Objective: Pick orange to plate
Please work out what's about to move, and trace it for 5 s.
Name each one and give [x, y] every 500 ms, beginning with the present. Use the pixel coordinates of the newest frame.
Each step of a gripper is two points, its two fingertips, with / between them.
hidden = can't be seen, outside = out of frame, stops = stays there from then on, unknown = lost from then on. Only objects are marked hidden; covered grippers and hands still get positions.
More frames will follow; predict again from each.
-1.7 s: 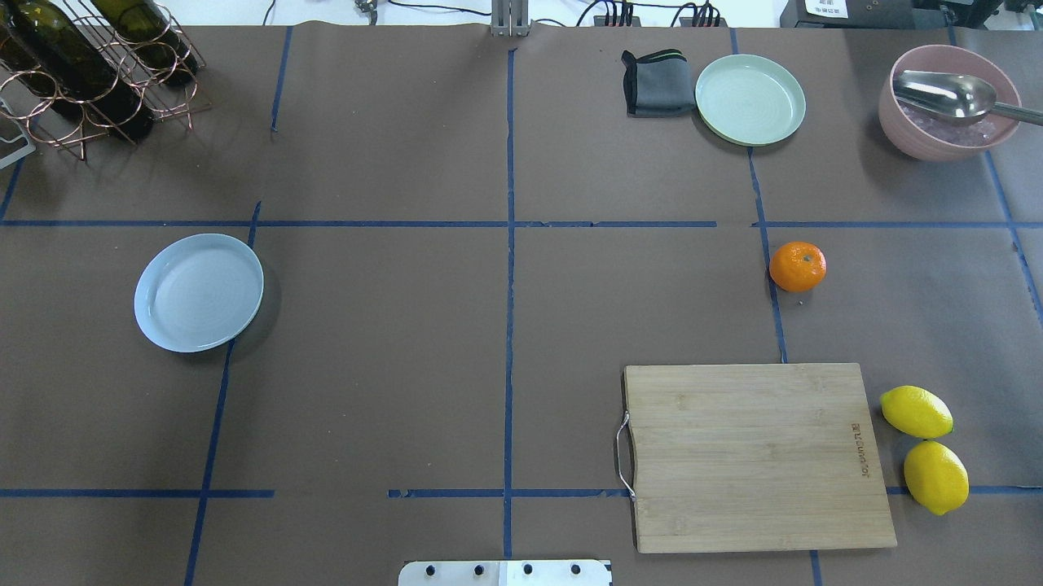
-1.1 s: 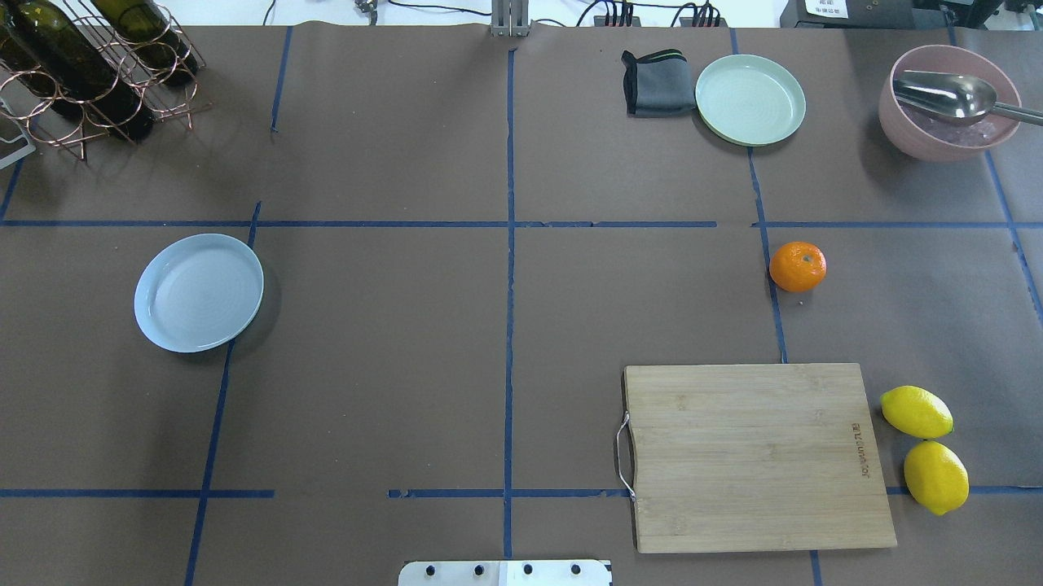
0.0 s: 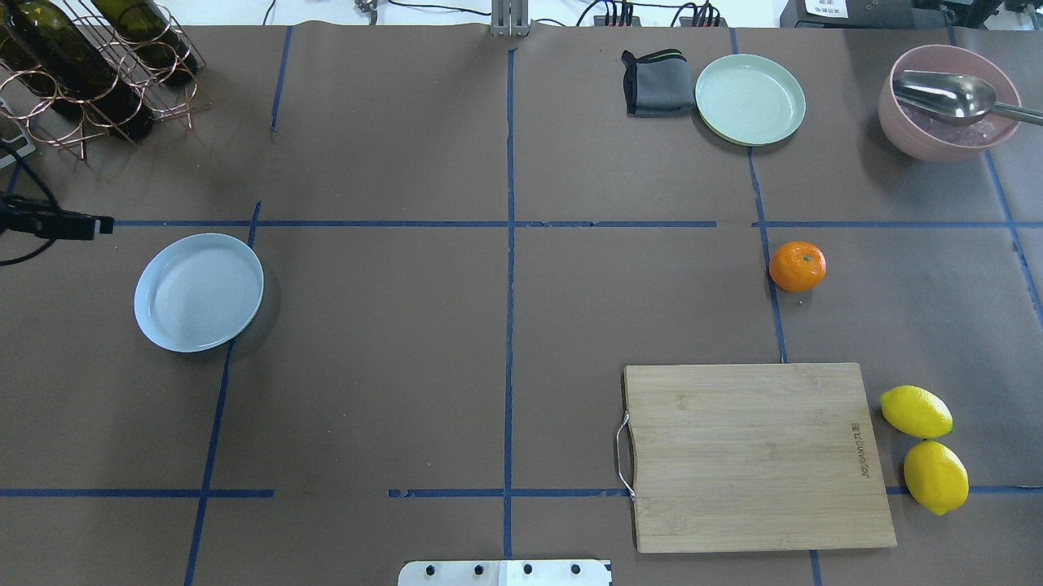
light blue plate: [199, 291] [199, 291] [199, 291] [199, 291] [222, 288] [294, 264] [412, 248] [499, 286] [505, 290] stops
robot's left gripper: [65, 214]/[117, 229] [96, 248]/[151, 255] [123, 263]/[160, 269] [139, 275]/[170, 280] [164, 275]/[166, 276] [227, 248]/[228, 248] [359, 233]/[360, 233] [437, 279]/[438, 279] [445, 286]/[451, 286] [404, 260]/[447, 263] [225, 176]/[279, 202]

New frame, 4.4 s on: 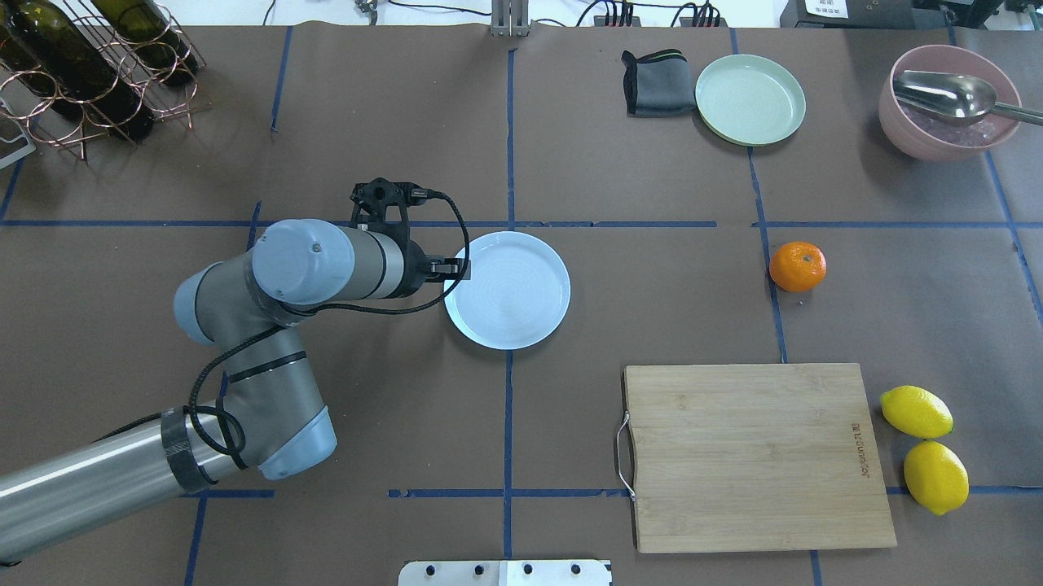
orange: [797, 267] [797, 267] [797, 267] [797, 267] [797, 267] [797, 267] [797, 267] [797, 267] [773, 258] [724, 243] [583, 248]
robot's left gripper: [421, 270]/[458, 270] [278, 199]/[333, 219] outside/[37, 150] outside outside stops
robot's right gripper: outside outside outside [990, 202]/[1041, 178] [816, 229]/[871, 211] [757, 251]/[810, 234] [763, 256]/[814, 239] [772, 267]/[821, 251] [759, 267]/[800, 253] [665, 238]/[708, 227] [546, 243]/[593, 236]

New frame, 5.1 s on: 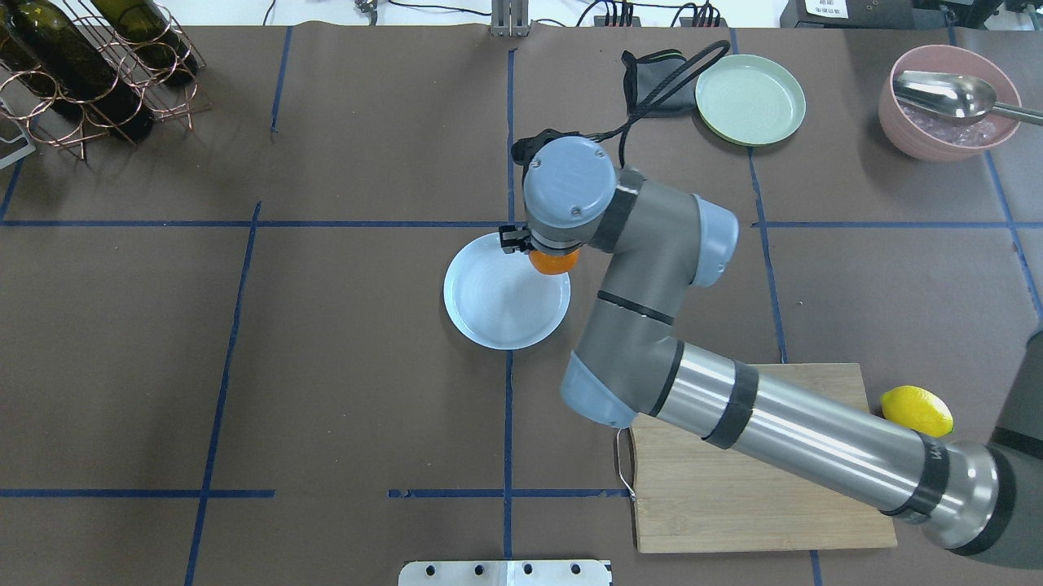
orange: [554, 249] [526, 268] [507, 282] stops
robot's right gripper: [529, 247]/[576, 241] [490, 277]/[535, 270] [483, 281]/[530, 276] [487, 249]/[547, 242] [642, 160]/[704, 145] [901, 125]/[955, 98] outside outside outside stops

